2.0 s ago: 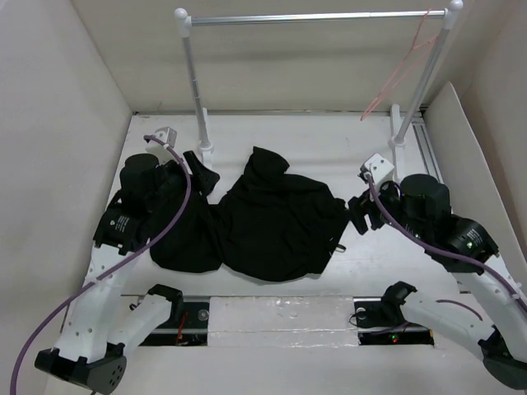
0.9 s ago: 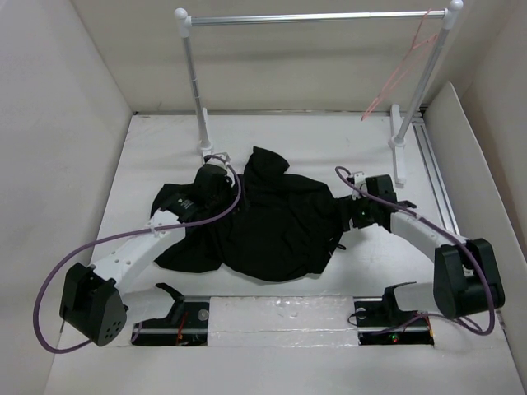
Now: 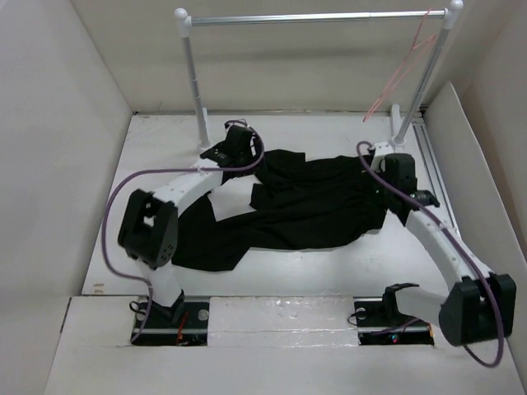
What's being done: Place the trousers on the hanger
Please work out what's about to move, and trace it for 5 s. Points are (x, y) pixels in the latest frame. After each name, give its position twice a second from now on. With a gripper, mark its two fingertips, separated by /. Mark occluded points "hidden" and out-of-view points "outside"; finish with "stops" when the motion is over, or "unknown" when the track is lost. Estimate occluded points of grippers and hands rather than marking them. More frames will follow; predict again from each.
black trousers: (276, 210) (278, 209) (278, 209) (278, 209) (268, 208) (221, 199) (222, 201) (229, 212) (280, 217) stops
robot's left gripper: (240, 171)/(262, 167) (248, 163)/(264, 156) (283, 143)/(303, 144) (295, 153)/(313, 158) (267, 146)/(269, 146) (235, 107)/(238, 106) (213, 161)/(215, 161) (195, 169)/(197, 168) (246, 151)/(248, 151) (255, 163)/(274, 160) (182, 185)/(192, 177)
robot's right gripper: (366, 189)/(367, 189) (322, 248)/(333, 240) (328, 238)/(337, 233) (325, 239)/(341, 229) (325, 243)/(344, 232) (331, 235)/(355, 228) (275, 189)/(294, 182) (296, 203)/(296, 203) (367, 238)/(367, 238) (359, 218)/(360, 217) (330, 195)/(338, 191)

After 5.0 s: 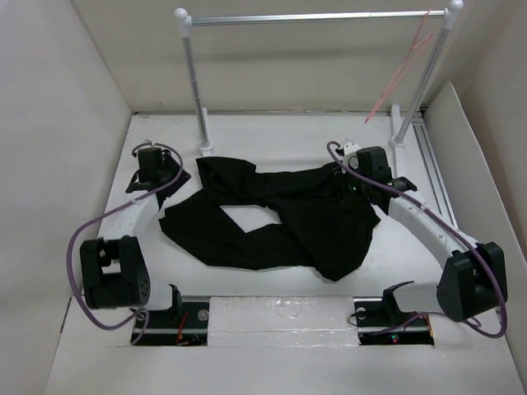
black trousers: (282, 219) (282, 219) (282, 219) (282, 217) (282, 212) (282, 222) (276, 221) (276, 221) (276, 214) (276, 206) (282, 207)
robot's left gripper: (179, 183)/(188, 175) (194, 187)/(203, 181) (201, 181)/(205, 178) (198, 166)/(200, 165) (151, 103)/(154, 102) (144, 152)/(148, 150) (135, 206)/(145, 191) (139, 207)/(141, 204) (112, 123)/(114, 121) (109, 110)/(111, 108) (122, 115)/(124, 113)
robot's right gripper: (331, 195)/(339, 191) (321, 213)/(330, 208) (339, 195)/(359, 191) (357, 197)/(357, 197) (377, 203)/(378, 203) (389, 214)/(389, 214) (385, 213)/(385, 213) (382, 214)/(382, 214) (384, 199)/(384, 199) (400, 178)/(400, 178) (407, 187)/(407, 187)

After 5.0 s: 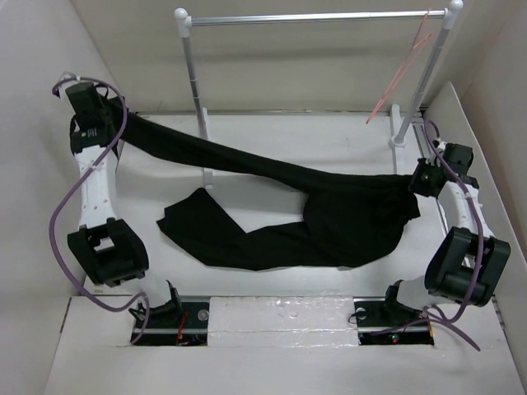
black trousers: (282, 207) (279, 210) (281, 209) (283, 205) (279, 207) (275, 207) (273, 207) (273, 206) (271, 206) (264, 211) (267, 204)
robot's left gripper: (122, 110)/(123, 108) (127, 169)/(128, 167) (120, 84)/(121, 83) (125, 158)/(126, 157) (124, 176)/(127, 170) (143, 202)/(155, 185) (162, 233)/(173, 220) (160, 236)/(162, 234) (125, 202)/(126, 200) (123, 223)/(125, 221) (109, 172)/(111, 169)
robot's right gripper: (407, 187)/(407, 187) (396, 200)/(396, 200) (400, 182)/(400, 182) (392, 199)/(392, 199) (394, 193)/(395, 193) (360, 173)/(360, 173) (320, 210)/(328, 204) (324, 211)/(333, 204) (338, 219)/(354, 209) (337, 224)/(356, 213) (340, 222)/(359, 211)

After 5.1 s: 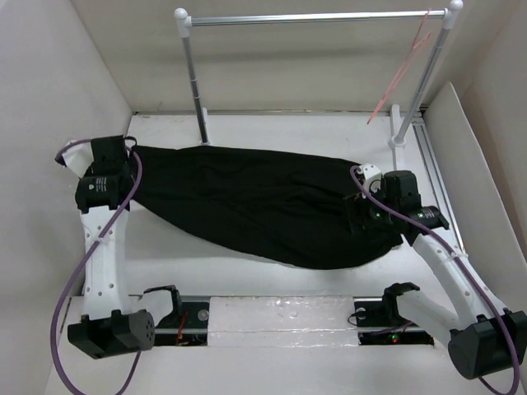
black trousers: (268, 202) (264, 210) (267, 210) (266, 211) (265, 209) (261, 200) (263, 181) (263, 174) (260, 175) (266, 179) (287, 192)
robot's left gripper: (114, 189)/(115, 186) (107, 201)/(109, 199) (142, 215)/(144, 213) (142, 218)/(144, 217) (115, 212)/(117, 210) (123, 178)/(125, 176) (118, 140)/(120, 138) (127, 139)/(148, 125) (105, 191)/(116, 173) (136, 200)/(140, 193) (135, 202)/(136, 200)
robot's right gripper: (340, 222)/(359, 211) (363, 226)/(364, 225) (394, 233)/(412, 237) (383, 244)/(398, 253) (398, 239)/(398, 239) (414, 196)/(414, 196) (403, 168)/(403, 168) (377, 150)/(397, 156) (372, 181)/(382, 184) (373, 187)/(375, 188) (408, 211)/(408, 211)

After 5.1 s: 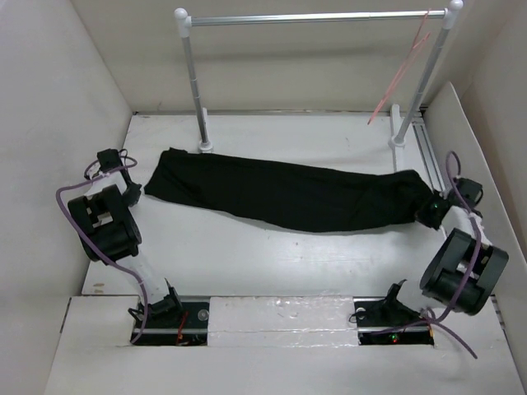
black trousers: (290, 193) (306, 205) (306, 205) (306, 205) (306, 205) (306, 205) (306, 205) (306, 205) (306, 205) (291, 209) (278, 213)
robot's left gripper: (134, 202)/(135, 201) (152, 191)/(155, 187) (179, 193)/(185, 188) (182, 184)/(187, 180) (182, 179)/(186, 175) (181, 180)/(183, 179) (166, 177)/(167, 175) (160, 202)/(168, 194) (155, 205)/(169, 192) (160, 199)/(162, 197) (124, 234)/(127, 230)
robot's right gripper: (413, 215)/(413, 215) (411, 203)/(434, 216) (362, 213)/(362, 213) (331, 227)/(336, 225) (326, 223)/(332, 220) (326, 216)/(332, 213) (326, 217)/(332, 214) (329, 217)/(335, 214) (328, 220)/(335, 216) (324, 224)/(341, 215) (330, 227)/(351, 217)

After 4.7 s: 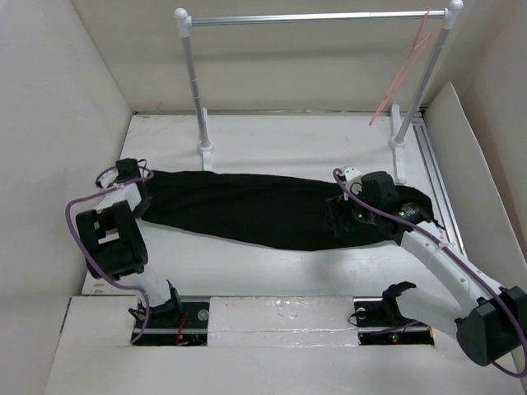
black trousers: (283, 211) (275, 214) (270, 216) (270, 216) (284, 218) (328, 221) (298, 227) (261, 229) (254, 231) stops
robot's left gripper: (139, 215)/(140, 213) (112, 236)/(127, 212) (203, 185)/(225, 175) (229, 215)/(251, 211) (224, 229)/(245, 225) (275, 243)/(298, 245) (232, 174)/(257, 166) (158, 172)/(181, 156) (176, 187)/(199, 174) (200, 217)/(221, 207) (224, 172)/(227, 171)
robot's right gripper: (323, 225)/(342, 215) (348, 218)/(372, 214) (397, 215)/(420, 230) (396, 211)/(412, 228) (415, 219)/(415, 219) (463, 166)/(464, 167) (343, 169)/(344, 169) (215, 188)/(223, 183) (248, 212)/(254, 208) (308, 255)/(308, 255) (320, 168)/(323, 166)

